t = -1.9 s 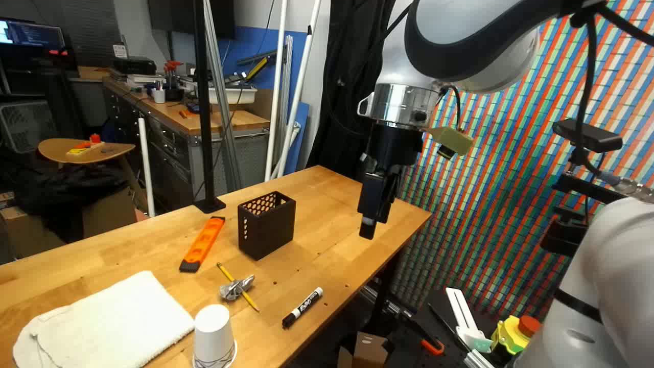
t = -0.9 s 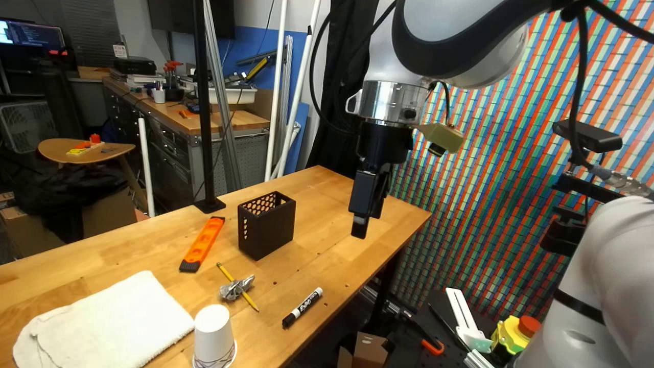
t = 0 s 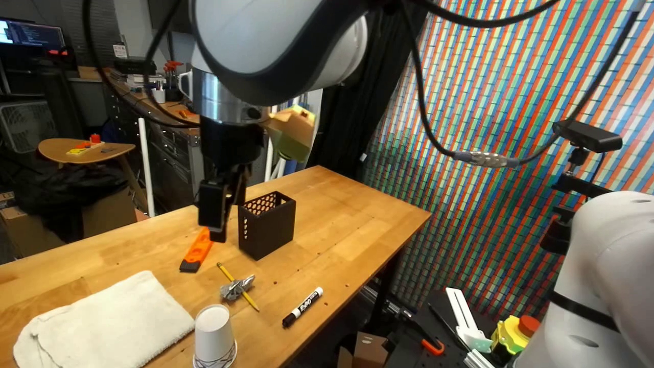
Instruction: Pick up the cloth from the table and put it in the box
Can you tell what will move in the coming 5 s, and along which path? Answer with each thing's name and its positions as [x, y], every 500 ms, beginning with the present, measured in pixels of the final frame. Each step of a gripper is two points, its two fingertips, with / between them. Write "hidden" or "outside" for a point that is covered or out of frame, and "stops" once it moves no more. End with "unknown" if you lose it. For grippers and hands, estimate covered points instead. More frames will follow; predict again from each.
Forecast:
white cloth: [104, 329] [104, 329] [104, 329] [104, 329] [103, 332] [99, 333] [103, 325] [146, 278] [211, 222] [252, 195] [257, 201]
gripper: [239, 205]/[222, 238] [166, 213]/[149, 250] [130, 259]/[116, 300] [116, 304]/[106, 347] [111, 322]/[103, 364] [104, 335]/[101, 353] [106, 322]/[105, 327] [145, 263]/[144, 267] [214, 202]/[213, 205] [257, 170]/[256, 172] [256, 183]/[254, 185]

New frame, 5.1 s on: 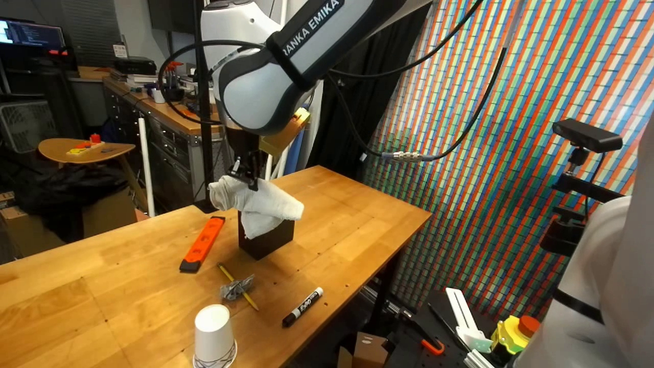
white cloth: [256, 203] [260, 205] [263, 207] [261, 211] [258, 216] [258, 218] stops
black perforated box: [267, 225] [266, 225] [266, 226] [263, 228] [261, 230] [260, 232] [263, 235] stops
gripper: [256, 186]/[254, 188] [271, 187]/[269, 190] [269, 203]/[267, 206] [265, 211]/[263, 213] [262, 226]/[260, 228] [259, 232]/[257, 234] [266, 228]/[261, 234] [275, 196]/[261, 212] [277, 194]/[270, 204] [274, 216]/[273, 217] [261, 217]/[261, 219]

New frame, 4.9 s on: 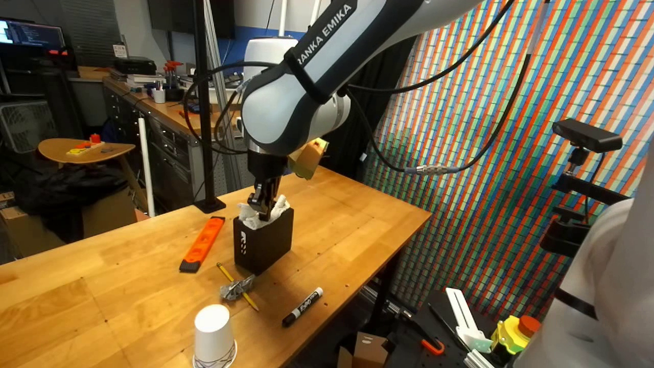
gripper: [265, 218]/[264, 220] [260, 219]/[259, 220] [265, 228]/[264, 230] [263, 236]/[262, 238] [260, 232]/[259, 234] [259, 235]/[258, 237] [251, 218]/[250, 220] [255, 210]/[254, 212] [260, 209]/[259, 211] [259, 219]/[258, 220] [260, 218]/[259, 219]

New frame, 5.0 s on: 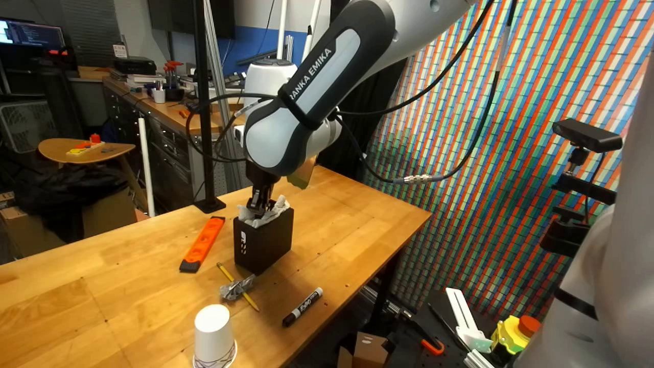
white cloth: [263, 220] [261, 229] [259, 239] stops
gripper: [260, 218]/[259, 219] [262, 223]/[261, 225] [261, 245]/[260, 247] [263, 252]/[262, 253] [267, 235]/[266, 236] [260, 215]/[259, 216] [246, 229]/[245, 231] [247, 231]/[247, 233] [249, 233]/[248, 235] [251, 241]/[250, 243] [259, 239]/[259, 241]

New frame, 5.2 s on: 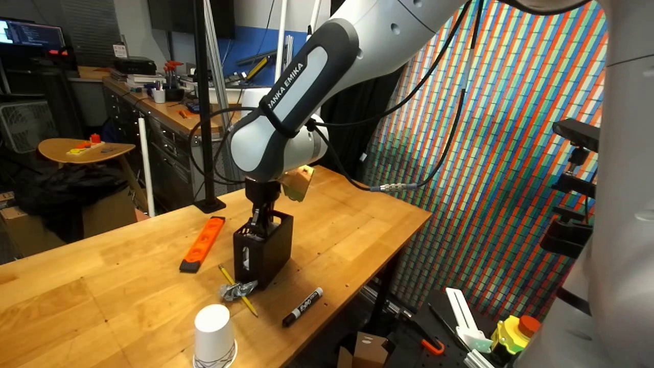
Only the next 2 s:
gripper: [262, 241]/[261, 242] [263, 245]/[262, 246] [262, 245]/[262, 246] [264, 217]/[264, 219] [273, 188]/[270, 193]

